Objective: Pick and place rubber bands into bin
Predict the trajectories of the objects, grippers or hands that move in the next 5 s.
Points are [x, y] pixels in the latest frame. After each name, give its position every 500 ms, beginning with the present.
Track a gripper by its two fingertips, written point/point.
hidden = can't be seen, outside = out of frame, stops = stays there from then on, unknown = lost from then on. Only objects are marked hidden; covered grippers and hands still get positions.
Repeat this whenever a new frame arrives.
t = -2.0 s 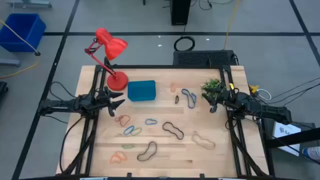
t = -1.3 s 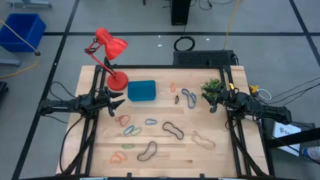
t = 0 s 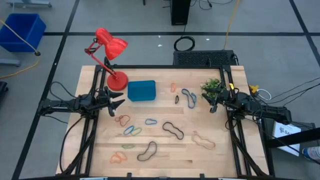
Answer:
red rubber band: [122, 120] [122, 120] [122, 120] [122, 120] [122, 120] [122, 120] [122, 120] [122, 120] [122, 120] [123, 120] [127, 115]
robot's left gripper: [124, 94]/[125, 100] [124, 94]/[125, 100] [124, 94]/[125, 100] [124, 94]/[125, 100] [124, 94]/[125, 100] [124, 94]/[125, 100] [125, 105]/[127, 111] [119, 113]/[122, 118] [119, 115]/[121, 120] [120, 118]/[121, 119] [125, 118]/[125, 118]

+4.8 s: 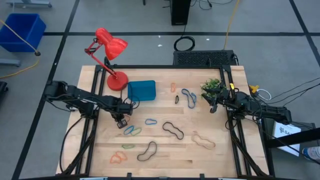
red rubber band: [123, 120] [134, 108] [145, 97] [148, 92] [146, 91] hidden hidden hidden hidden [143, 92] [143, 92]
robot's left gripper: [121, 118]/[121, 118] [141, 112]/[141, 112] [152, 95]/[153, 95] [144, 86]/[144, 86] [145, 90]/[145, 90] [143, 92]/[143, 92] [142, 90]/[143, 92] [142, 89]/[144, 92] [152, 97]/[153, 102] [153, 116]/[152, 120] [152, 117]/[152, 120]

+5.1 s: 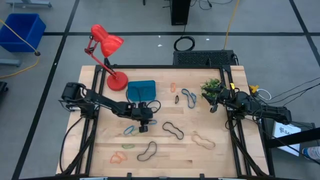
light blue rubber band: [151, 122] [151, 122] [151, 122] [151, 122] [150, 123] [149, 123] [149, 106] [145, 93] [142, 92] stops
robot's left gripper: [151, 118]/[151, 121] [151, 118]/[151, 121] [150, 118]/[151, 121] [150, 118]/[151, 121] [150, 120]/[150, 120] [152, 126]/[152, 126] [149, 102]/[149, 102] [144, 91]/[144, 91] [141, 89]/[141, 89] stops

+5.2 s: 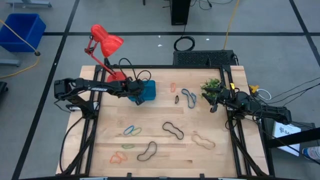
robot's left gripper: [140, 90]/[140, 90] [140, 89]/[141, 91] [140, 89]/[141, 91] [144, 103]/[145, 105] [136, 125]/[136, 127] [132, 124]/[132, 126] [132, 123]/[132, 125] [132, 121]/[131, 127] [132, 124]/[132, 130] stops

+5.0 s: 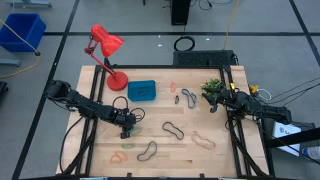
blue oval rubber band: [129, 130] [130, 130] [130, 130] [131, 130] [135, 126] [147, 113] [146, 98] [145, 89] [143, 89] hidden hidden
robot's left gripper: [132, 125]/[132, 128] [133, 127]/[133, 128] [133, 127]/[133, 128] [133, 128]/[133, 128] [140, 125]/[140, 125] [152, 109]/[152, 109] [152, 93]/[152, 93] [143, 83]/[143, 83] [144, 86]/[144, 86] [143, 89]/[143, 90] [143, 89]/[144, 90]

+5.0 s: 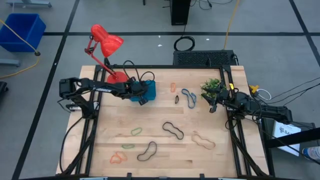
robot's left gripper: [143, 89]/[144, 90] [143, 88]/[144, 90] [148, 104]/[148, 106] [141, 126]/[140, 129] [139, 130]/[138, 132] [137, 129]/[137, 131] stops

